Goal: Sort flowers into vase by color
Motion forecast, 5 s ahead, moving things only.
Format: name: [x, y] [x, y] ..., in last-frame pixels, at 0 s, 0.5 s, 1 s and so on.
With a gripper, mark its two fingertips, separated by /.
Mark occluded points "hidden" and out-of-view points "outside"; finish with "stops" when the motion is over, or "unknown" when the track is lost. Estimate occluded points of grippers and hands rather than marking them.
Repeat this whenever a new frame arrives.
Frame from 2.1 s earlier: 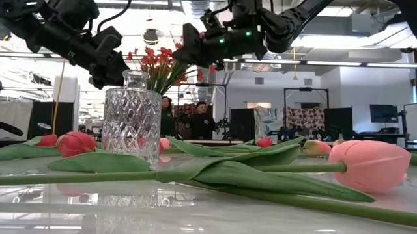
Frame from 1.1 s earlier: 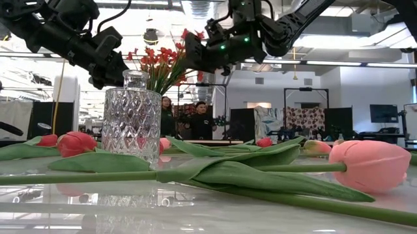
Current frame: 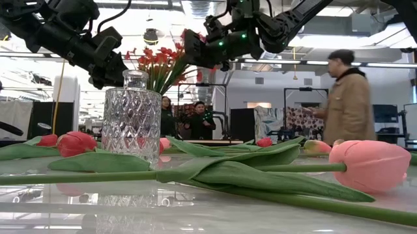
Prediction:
bunch of small red flowers: [162, 76] [162, 73] [161, 68] [160, 66] [150, 69] [150, 69] [150, 69] [150, 67] [150, 66] [149, 64] [145, 60]
robot's left gripper: [139, 87]/[141, 84] [139, 86]/[141, 83] [139, 86]/[141, 83] [139, 87]/[141, 83] [138, 87]/[140, 84] [135, 88]/[139, 86] [140, 72]/[145, 72] [143, 80]/[148, 80] [143, 80]/[147, 80] [146, 78]/[146, 78] [142, 75]/[142, 75]
robot's right gripper: [181, 60]/[186, 62] [176, 53]/[177, 53] [167, 43]/[168, 43] [163, 41]/[164, 41] [147, 59]/[147, 59] [147, 62]/[148, 62] [147, 62]/[147, 62] [143, 58]/[143, 58] [143, 58]/[143, 58] [144, 62]/[147, 62] [163, 61]/[166, 65]

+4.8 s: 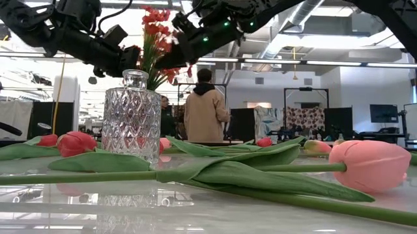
bunch of small red flowers: [149, 62] [139, 57] [137, 62] [139, 69] [142, 70] stops
red tulip: [77, 146] [77, 146] [77, 146] [77, 146] [77, 146] [77, 146] [77, 146] [77, 146] [77, 146] [77, 146] [62, 127]
robot's left gripper: [145, 76]/[145, 76] [138, 75]/[138, 75] [133, 83]/[133, 83] [134, 93]/[134, 93] [133, 94]/[136, 94] [129, 94]/[136, 93] [123, 100]/[129, 97] [104, 115]/[111, 114] [93, 136]/[101, 140] [88, 146]/[96, 148] [86, 147]/[87, 148]
robot's right gripper: [155, 64]/[159, 67] [167, 63]/[170, 67] [166, 61]/[169, 66] [167, 61]/[170, 66] [173, 54]/[176, 60] [184, 65]/[185, 70] [202, 76]/[203, 81] [223, 57]/[222, 65] stops

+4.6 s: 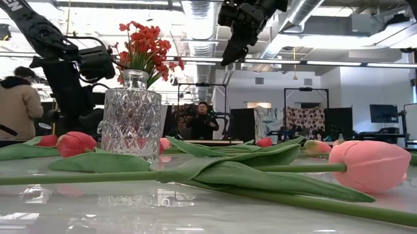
red tulip: [77, 146] [58, 122] [40, 98] [24, 80] [23, 85] [61, 58] [111, 38] [162, 51] [185, 56] [190, 53] [195, 52]
robot's left gripper: [88, 146]/[94, 148] [81, 144]/[82, 144] [70, 102]/[70, 102] [25, 86]/[25, 86] [5, 79]/[5, 79] [58, 78]/[58, 78] [141, 31]/[141, 30] [163, 55]/[163, 55] [167, 55]/[167, 55] [172, 51]/[172, 51] [178, 48]/[178, 48]
robot's right gripper: [224, 57]/[222, 66] [226, 56]/[223, 65] [228, 62]/[226, 68] [240, 59]/[238, 65] [244, 56]/[242, 61] [255, 52]/[252, 58] [268, 1]/[264, 9] outside [250, 25]/[246, 33] [225, 39]/[222, 49] [211, 54]/[206, 71]

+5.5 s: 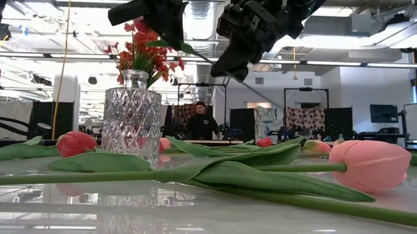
clear glass vase: [132, 122] [132, 122] [132, 122] [132, 122] [132, 122] [132, 122] [134, 122] [139, 122] [144, 122] stops
red tulip: [195, 55] [200, 52] [203, 36] hidden [137, 7] [136, 12] [135, 19] [137, 26] [138, 33] [132, 42] [132, 42]
robot's left gripper: [179, 48]/[178, 49] [193, 7]/[183, 22] outside outside [116, 27]/[107, 17] [116, 27]/[107, 17] [116, 27]/[107, 17] [116, 27]/[107, 17] [116, 27]/[107, 17] [116, 28]/[107, 17] [116, 30]/[107, 21]
robot's right gripper: [213, 70]/[212, 75] [213, 76]/[213, 77] [199, 35]/[199, 36] outside outside outside outside [131, 9]/[132, 11] [130, 12]/[134, 19] [144, 12]/[150, 29] [292, 41]/[274, 56]

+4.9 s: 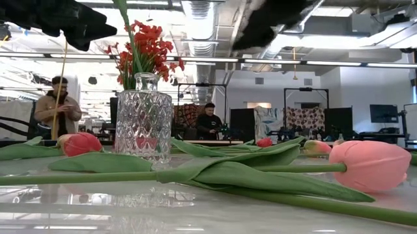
clear glass vase: [144, 122] [144, 122] [144, 122] [144, 122] [144, 122] [144, 122] [144, 122] [144, 122] [137, 122] [125, 122] [123, 122]
red tulip: [132, 42] [132, 42] [132, 42] [132, 42] [132, 42] [132, 42] [132, 42] [132, 42] [126, 41] [117, 40] [118, 40]
tulip with green stem: [412, 159] [412, 159] [412, 159] [412, 159] hidden hidden hidden hidden [157, 23] [155, 23] [158, 24]
red tulip: [96, 151] [96, 151] [96, 151] [96, 151] [96, 151] [96, 151] [96, 151] [96, 151] [95, 151] [85, 151] [74, 151]
robot's left gripper: [116, 30]/[107, 21] [116, 30]/[108, 21] [117, 31]/[110, 23] [117, 32]/[110, 23] [117, 32]/[110, 23] [117, 32]/[111, 24] [118, 32]/[111, 24] [117, 36]/[110, 28] [116, 38]/[110, 30] stops
robot's right gripper: [245, 35]/[235, 51] outside/[387, 86] outside outside outside outside outside outside outside outside outside

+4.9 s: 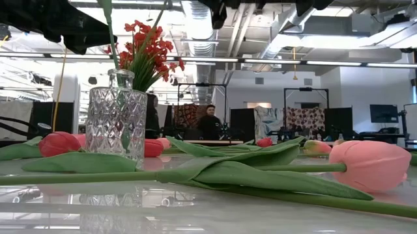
clear glass vase: [117, 122] [164, 124] stops
red tulip: [112, 39] [154, 47] stops
tulip with green stem: [156, 23] [172, 29] [176, 38] [181, 43] [185, 45] stops
red tulip: [236, 146] [236, 146] [236, 146] [236, 146] [236, 146] [236, 146] [236, 146] [236, 146] [236, 146] [246, 131] [259, 106]
robot's left gripper: [116, 39]/[110, 31] [116, 39]/[110, 31] [116, 39]/[110, 31] [116, 39]/[110, 31] [115, 40]/[108, 33] [115, 44]/[107, 37] [120, 49]/[117, 41] [124, 54]/[123, 47] [125, 55]/[125, 49] [125, 55]/[124, 48] [125, 54]/[122, 46]
robot's right gripper: outside outside [179, 11]/[179, 17] [189, 29]/[190, 47] [246, 47]/[240, 63] [269, 87]/[266, 94] [229, 120]/[226, 121] [233, 145]/[228, 143] [235, 155]/[230, 153] [239, 140]/[239, 140] [261, 111]/[261, 111]

